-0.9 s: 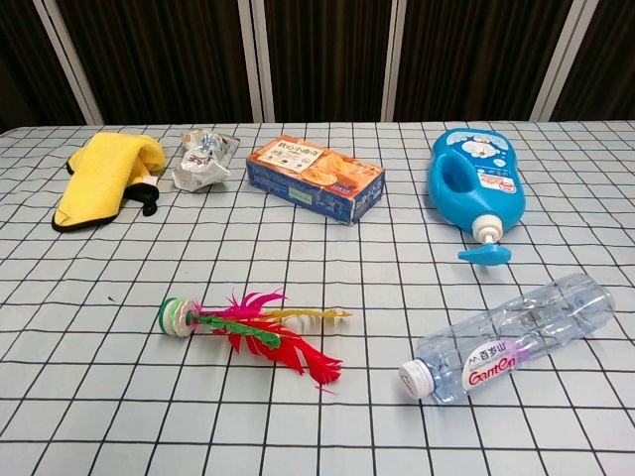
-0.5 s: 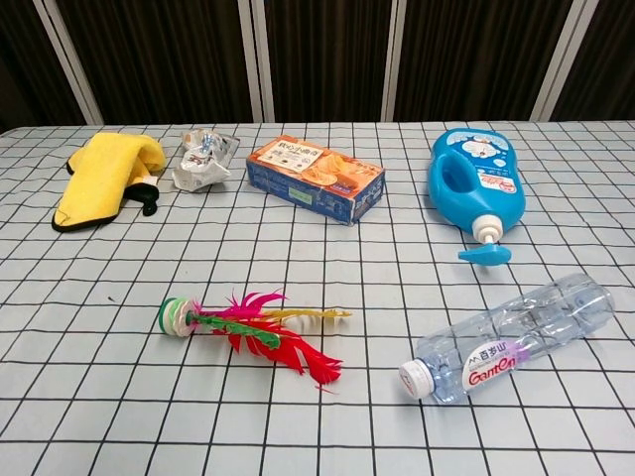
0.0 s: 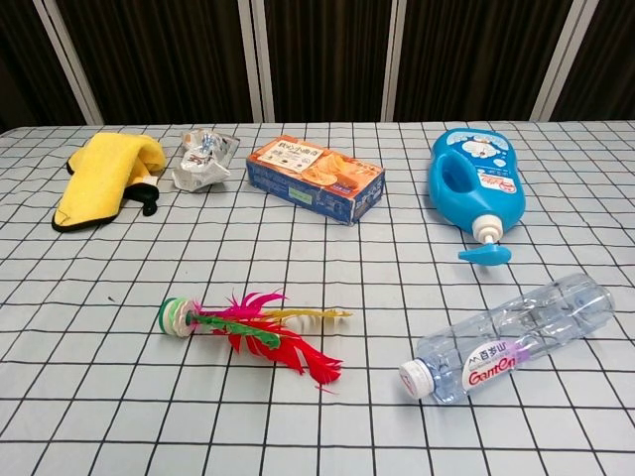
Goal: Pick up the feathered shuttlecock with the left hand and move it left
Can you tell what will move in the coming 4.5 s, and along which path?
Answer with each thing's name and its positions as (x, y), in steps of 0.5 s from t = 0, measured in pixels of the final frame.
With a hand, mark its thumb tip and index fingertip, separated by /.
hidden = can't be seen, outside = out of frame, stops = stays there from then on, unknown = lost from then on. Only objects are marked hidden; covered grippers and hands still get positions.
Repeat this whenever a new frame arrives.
colorful feathered shuttlecock: (252, 330) (252, 330) (252, 330) (252, 330) (253, 329) (250, 316) (203, 229) (158, 247) (147, 248) (138, 247)
left robot hand: outside (93, 314)/(139, 259) (205, 347)/(238, 304) (253, 353)/(270, 325) (260, 332)/(264, 328) (238, 292)/(243, 288) (160, 216)/(166, 206) (125, 217)/(131, 211) (111, 226)/(115, 221) (101, 224)/(106, 218)

